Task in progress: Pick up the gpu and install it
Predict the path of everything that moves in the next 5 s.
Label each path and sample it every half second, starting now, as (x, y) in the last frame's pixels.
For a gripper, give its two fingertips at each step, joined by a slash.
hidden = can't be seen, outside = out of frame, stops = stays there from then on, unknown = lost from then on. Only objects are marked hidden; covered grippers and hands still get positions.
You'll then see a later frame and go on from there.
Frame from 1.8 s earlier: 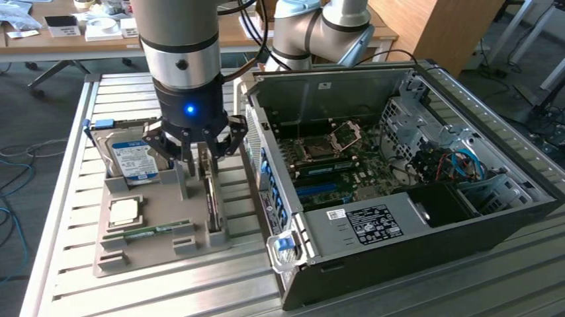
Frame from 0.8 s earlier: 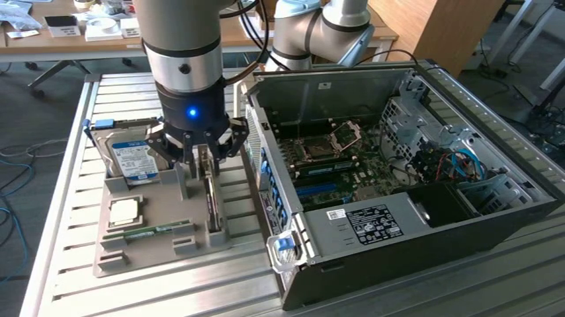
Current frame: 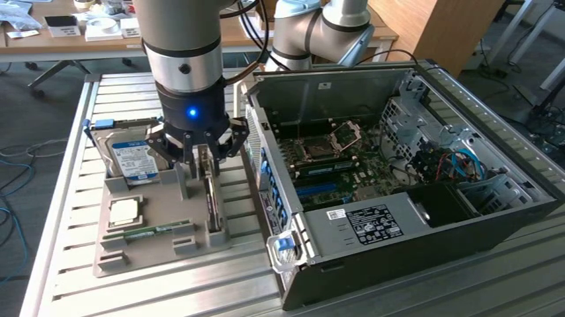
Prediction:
gripper: (216, 172)/(196, 174) (216, 172)/(196, 174) (217, 174)/(196, 176) (217, 174)/(196, 176) (217, 174)/(196, 176) (217, 175)/(196, 177) (217, 177)/(196, 179) (217, 177)/(197, 179) (217, 180)/(197, 182) (217, 182)/(197, 185) (218, 184)/(198, 187)

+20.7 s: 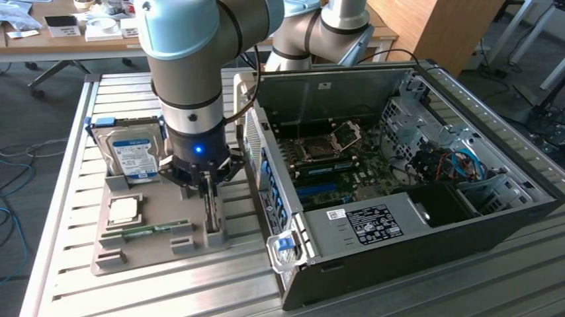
graphics card: (207, 188) (207, 184) (207, 180) (206, 176) (206, 172) (205, 166) (204, 156) (203, 149) (202, 144) stops
gripper: (214, 193)/(204, 195) (213, 191)/(203, 192) (213, 186)/(203, 188) (212, 181)/(202, 183) (212, 175)/(201, 176) (211, 169)/(200, 170) (210, 161)/(199, 163) (209, 151)/(197, 152) (208, 146)/(196, 148) stops

